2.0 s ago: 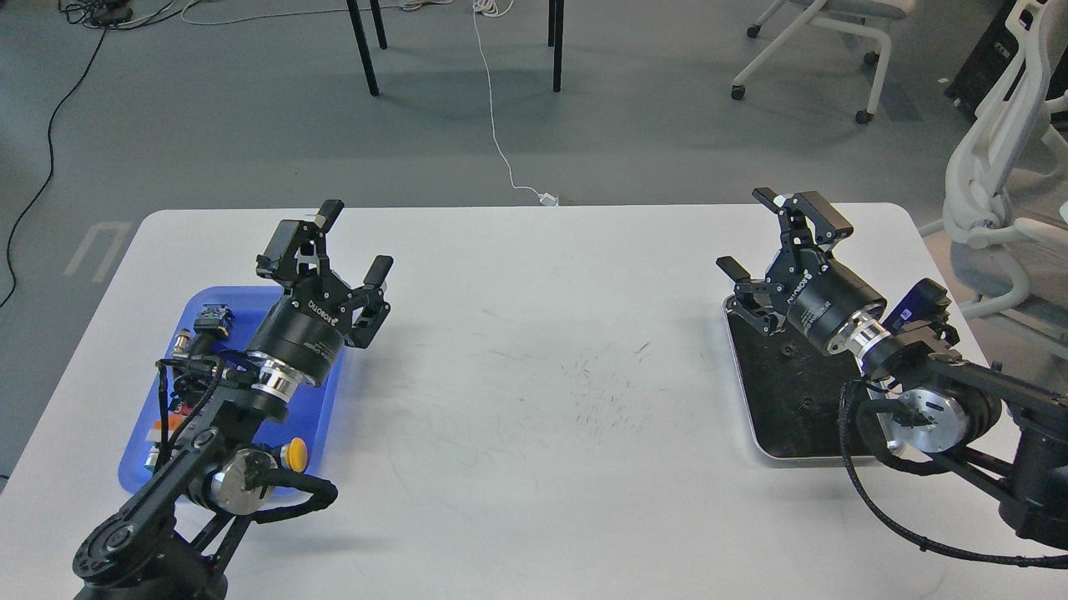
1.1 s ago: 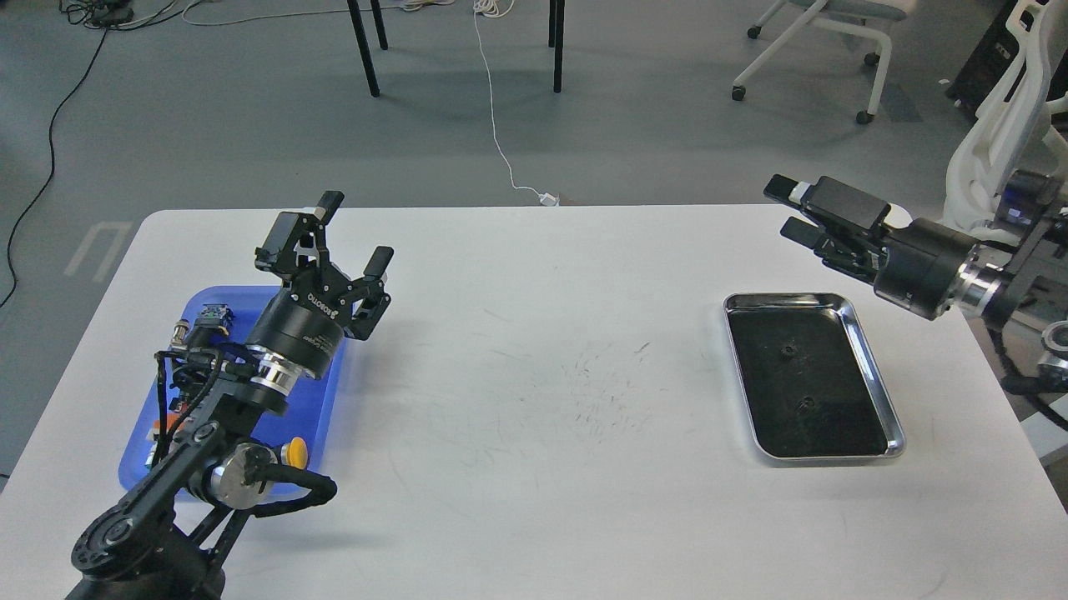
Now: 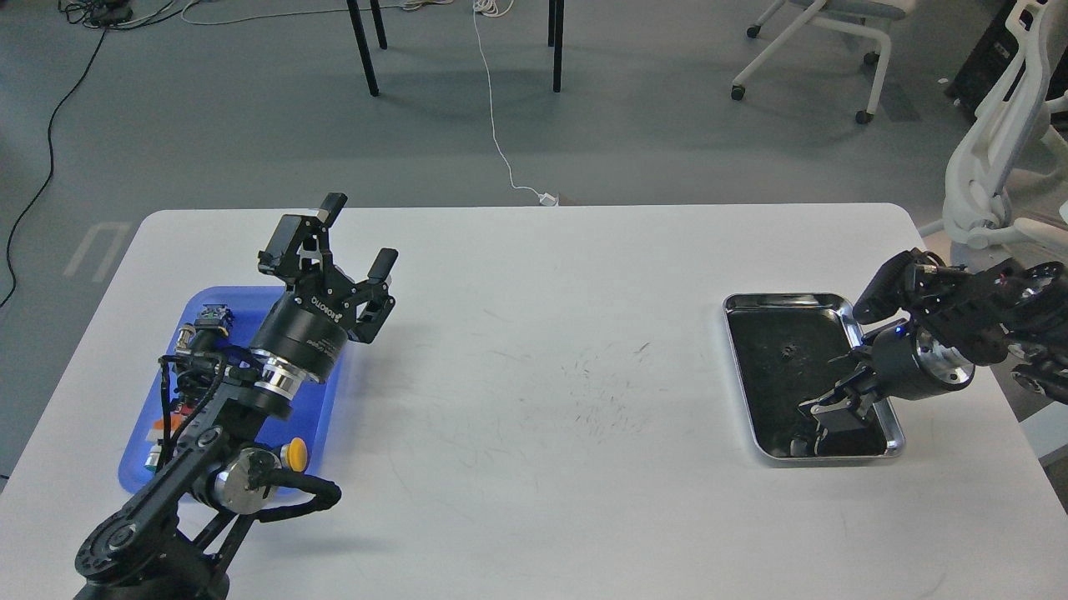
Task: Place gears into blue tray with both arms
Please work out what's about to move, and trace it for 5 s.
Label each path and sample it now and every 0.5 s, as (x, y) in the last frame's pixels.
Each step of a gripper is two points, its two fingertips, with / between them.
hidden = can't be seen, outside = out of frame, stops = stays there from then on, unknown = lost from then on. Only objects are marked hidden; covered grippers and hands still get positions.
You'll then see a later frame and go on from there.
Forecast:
small black gear: (808, 402) (808, 402) (808, 402) (736, 358) (651, 362) (550, 405) (546, 405) (544, 403) hidden hidden hidden
robot's left gripper: (338, 199)/(389, 249) (338, 199)/(389, 249) (339, 200)/(390, 250) (338, 196)/(390, 246) (329, 191)/(381, 241) (311, 195)/(365, 245) (311, 198)/(365, 248) (310, 197)/(362, 248) (418, 236)/(424, 272) (567, 394)/(535, 343) (590, 411)/(569, 367)
robot's right gripper: (807, 409)/(831, 374) (801, 418)/(823, 385) (809, 410)/(815, 400) (785, 373)/(790, 366) (607, 351)/(612, 343) (557, 408)/(562, 398) (548, 428)/(564, 387) (587, 333)/(624, 296) (708, 220)/(722, 263) (834, 182)/(785, 243) (844, 204)/(793, 263)

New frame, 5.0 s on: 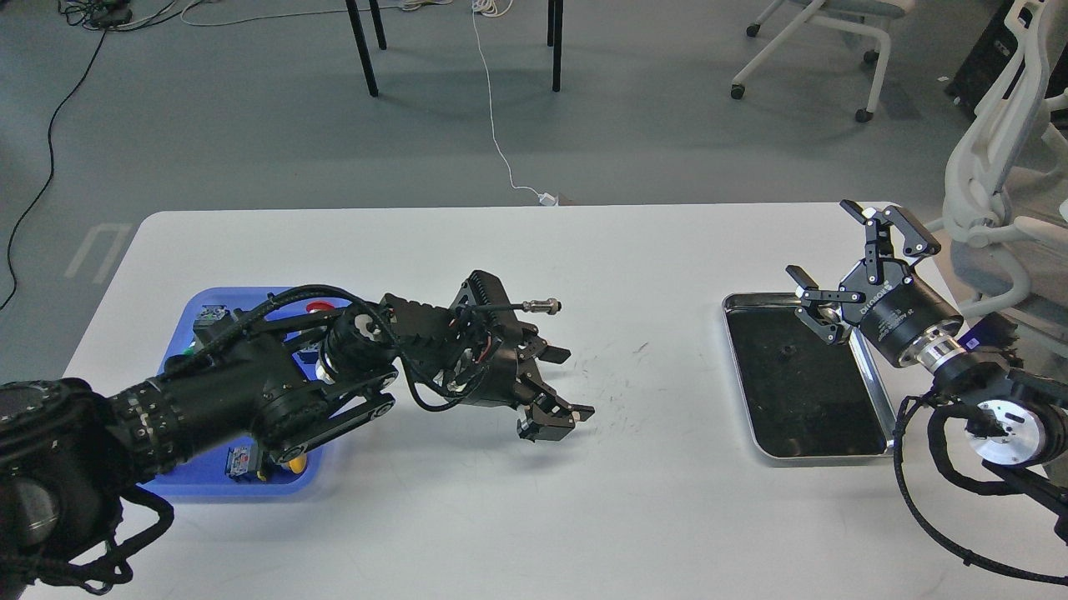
small black gear: hidden (545, 403) (533, 382) (445, 351) (280, 360) (252, 384) stops
robot's left gripper: (589, 413)/(569, 369) (564, 421)/(548, 386) (551, 412)/(548, 406) (435, 323)/(432, 316) (284, 369)/(278, 361) (265, 396)/(237, 365) (294, 331)/(251, 292) (381, 179)/(377, 218) (323, 157)/(365, 211) stops
robot's right gripper: (844, 204)/(793, 263) (844, 202)/(794, 261) (844, 201)/(794, 261) (840, 194)/(789, 254) (832, 198)/(782, 258) (830, 198)/(779, 257) (837, 193)/(786, 253) (830, 206)/(821, 264) (835, 326)/(886, 309) (807, 351)/(843, 314) (788, 355)/(815, 325)

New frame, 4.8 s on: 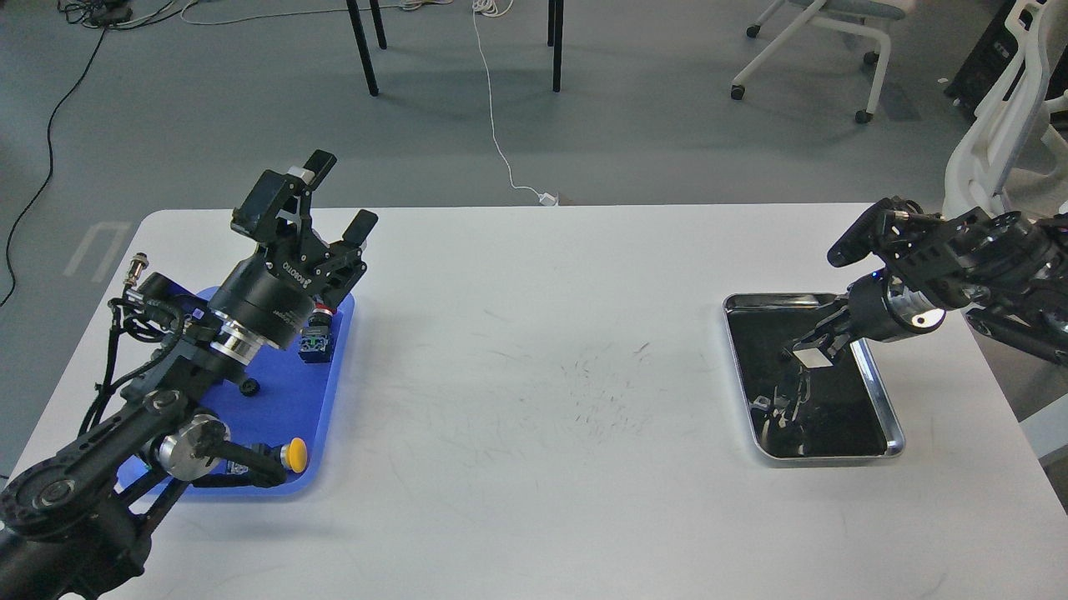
small black gear: (789, 350) (789, 350) (787, 351) (781, 341) (770, 318) (696, 309) (595, 371) (539, 410) (539, 410) (539, 410) hidden
robot's left gripper: (325, 158)/(368, 213) (323, 158)/(365, 212) (318, 159)/(361, 213) (317, 158)/(360, 212) (319, 158)/(362, 213) (321, 157)/(364, 212) (297, 149)/(343, 204) (296, 154)/(342, 208) (294, 157)/(339, 211) (346, 190)/(362, 237) (538, 408)/(508, 355)
robot's right gripper: (793, 349)/(820, 319) (784, 359)/(807, 333) (779, 361)/(798, 340) (783, 360)/(791, 351) (774, 348)/(782, 340) (633, 301)/(641, 292) (539, 391)/(546, 379) (539, 418)/(548, 401) (514, 414)/(547, 368) (577, 182)/(609, 212) (827, 136)/(774, 193)

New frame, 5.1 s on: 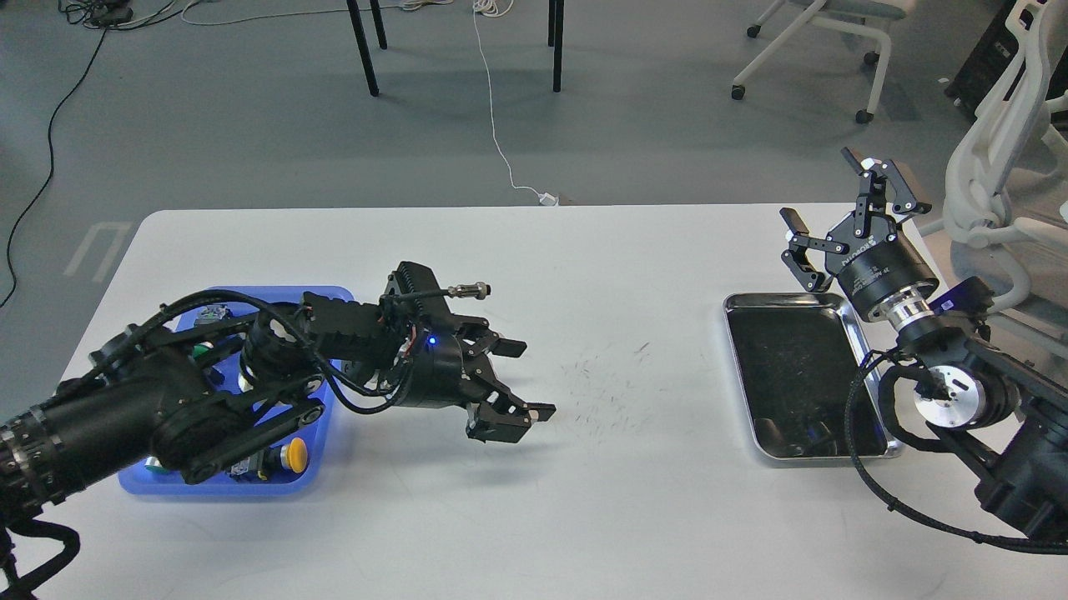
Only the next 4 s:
small black gear: hidden (539, 410) (539, 410) (539, 410) (523, 394) (320, 365) (296, 383) (274, 401) (257, 415)
robot's left gripper: (548, 410)/(520, 355) (555, 429)/(533, 383) (544, 426)/(527, 392) (546, 417)/(541, 407) (529, 398)/(525, 391) (329, 372)/(323, 363) (272, 411)/(263, 400) (273, 431)/(239, 388) (353, 210)/(320, 215)
robot's right gripper: (844, 149)/(787, 204) (847, 165)/(790, 219) (845, 170)/(789, 223) (844, 170)/(788, 224) (845, 169)/(788, 223) (836, 170)/(781, 223) stops

